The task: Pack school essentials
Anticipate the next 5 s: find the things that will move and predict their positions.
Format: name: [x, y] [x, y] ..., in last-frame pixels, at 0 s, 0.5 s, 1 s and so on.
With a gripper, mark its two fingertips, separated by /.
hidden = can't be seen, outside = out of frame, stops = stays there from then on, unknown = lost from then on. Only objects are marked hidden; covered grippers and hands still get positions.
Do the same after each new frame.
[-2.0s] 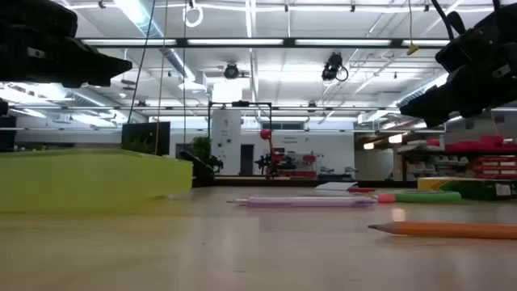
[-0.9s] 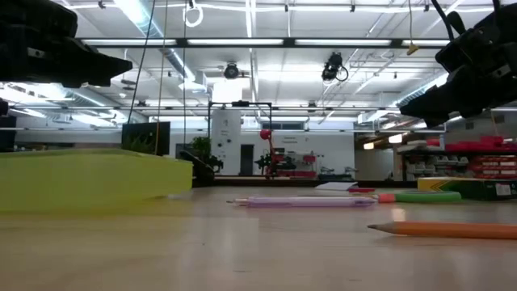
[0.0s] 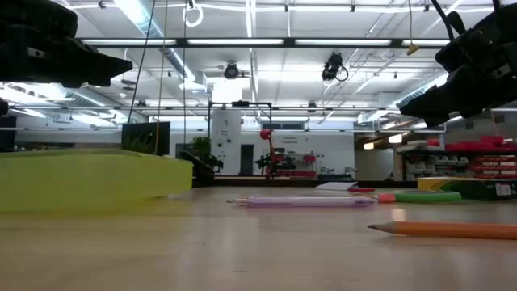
robot's right gripper: [407, 109]/[399, 115] [407, 109]/[399, 115] [406, 94]/[398, 102] [395, 93]/[391, 102] [385, 118]/[384, 125] [383, 123]/[381, 130] [371, 150]/[373, 151] [364, 169]/[368, 170] [355, 179]/[359, 178] [358, 187]/[361, 185] [359, 188]/[362, 186]

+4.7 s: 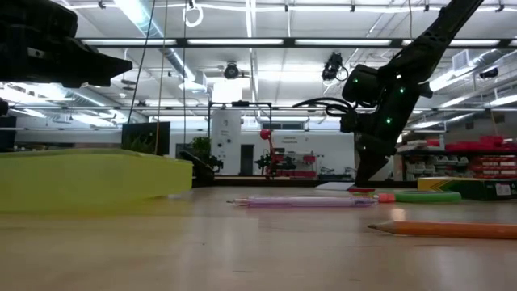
robot's right gripper: [358, 187]/[360, 185] [365, 191]/[367, 188] [363, 194]/[366, 192] [368, 195]/[370, 194] [368, 195]/[370, 194] [362, 190]/[363, 190] [361, 190]/[363, 189] [361, 193]/[363, 191] [366, 194]/[368, 194] [366, 193]/[367, 192] [362, 190]/[363, 190]

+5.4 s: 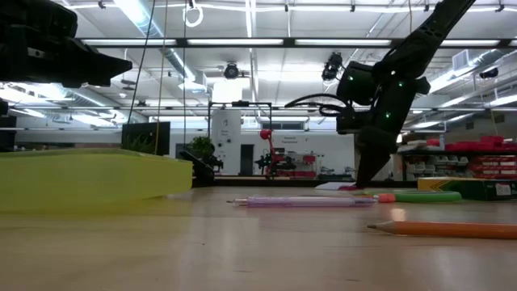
small red stick-shaped item: [352, 188] [320, 160] [287, 111] [247, 101] [206, 91] [162, 97] [139, 114] [143, 139] hidden hidden hidden
robot's right gripper: [358, 189]/[359, 189] [325, 161]/[326, 163] [290, 112]/[291, 115] [270, 91]/[272, 95] [211, 90]/[213, 94] [166, 97]/[169, 101] [141, 111]/[144, 115] [150, 138]/[153, 140] [168, 163]/[171, 164] stops

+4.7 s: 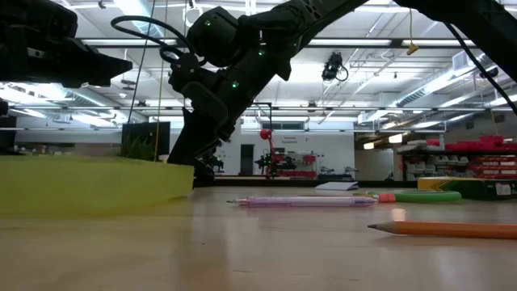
robot's right gripper: [169, 164]/[173, 165] [167, 159]/[171, 161] [168, 117]/[171, 120] [191, 89]/[192, 93] [235, 92]/[236, 97] [332, 150]/[330, 154] [368, 177]/[364, 177] [370, 185]/[367, 185] [378, 197]/[374, 194] [387, 202]/[384, 199] [395, 202]/[394, 201]

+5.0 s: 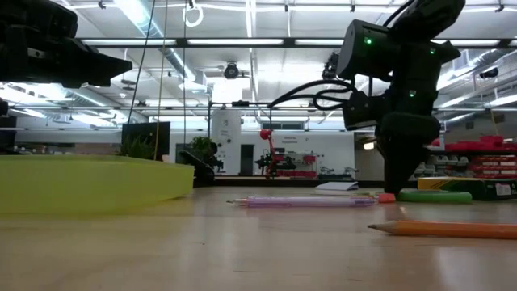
green-handled scissors: [412, 196] [406, 194] [368, 167] [324, 137] [294, 99] [264, 62] [208, 36] [130, 47] [101, 85] [125, 112] [138, 129]
robot's right gripper: [395, 202]/[394, 201] [385, 195]/[383, 194] [348, 165]/[348, 167] [307, 131]/[307, 135] [278, 102]/[279, 109] [252, 63]/[254, 73] [209, 26]/[212, 36] outside/[94, 2] [101, 87]/[96, 82] [142, 131]/[127, 118] [157, 147]/[142, 134]

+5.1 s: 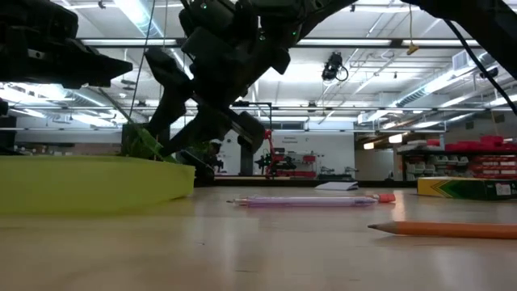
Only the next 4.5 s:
robot's right gripper: [160, 152]/[144, 138] [164, 155]/[143, 138] [163, 153]/[141, 135] [195, 126]/[177, 116] [229, 159]/[215, 155] [230, 191]/[222, 187] [231, 155]/[231, 154] [249, 177]/[249, 175] [249, 178]/[250, 174] [244, 203]/[246, 196]

